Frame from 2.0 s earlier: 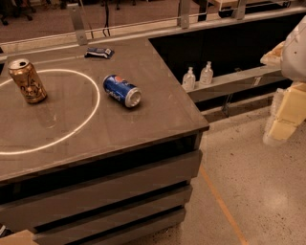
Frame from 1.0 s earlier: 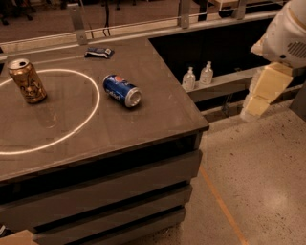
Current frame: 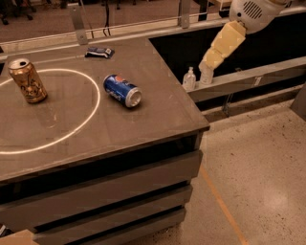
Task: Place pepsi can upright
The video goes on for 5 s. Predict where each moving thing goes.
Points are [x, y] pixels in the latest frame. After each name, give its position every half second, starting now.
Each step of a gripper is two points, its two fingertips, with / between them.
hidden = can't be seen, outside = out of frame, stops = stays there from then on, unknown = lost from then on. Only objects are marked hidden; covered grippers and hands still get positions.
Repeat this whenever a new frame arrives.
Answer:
robot gripper: [204, 69]/[227, 21] [190, 63]/[214, 16] [182, 60]/[208, 13] [161, 56]/[198, 28] [138, 56]/[183, 33] [121, 65]/[166, 42] [109, 72]/[154, 50] [101, 78]/[146, 56] [99, 84]/[143, 62] [94, 87]/[138, 64] [92, 90]/[136, 67]

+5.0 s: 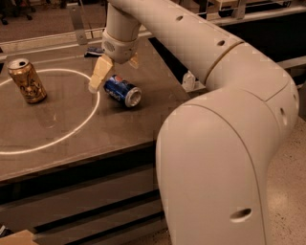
blue Pepsi can: [122, 91] [122, 91] [122, 91] [121, 88] [122, 76] [117, 68] [109, 65] [112, 55] [108, 57] [106, 62] [104, 65]
robot gripper: [92, 90]/[136, 67] [97, 94]/[135, 73] [107, 96]/[129, 79] [107, 93]/[127, 77] [107, 80]/[126, 66] [101, 71]/[120, 56] [93, 66]/[111, 46] [96, 55]/[114, 37] [93, 58]/[111, 39] [91, 63]/[109, 44] [90, 66]/[109, 48]

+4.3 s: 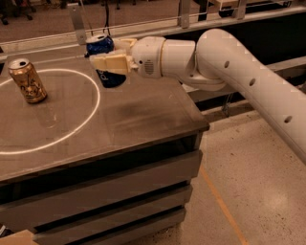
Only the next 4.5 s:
blue Pepsi can: [106, 61] [105, 64] [104, 67] [103, 72] [101, 78] [103, 84] [104, 88] [105, 92] [105, 94] [106, 96]
robot gripper: [91, 62]/[109, 43] [90, 65]/[109, 47] [90, 69]/[109, 51] [89, 74]/[110, 56] [88, 79]/[109, 63] [89, 85]/[110, 69] [91, 89]/[112, 73] [91, 91]/[112, 76] [91, 93]/[112, 78] [87, 103]/[117, 77]

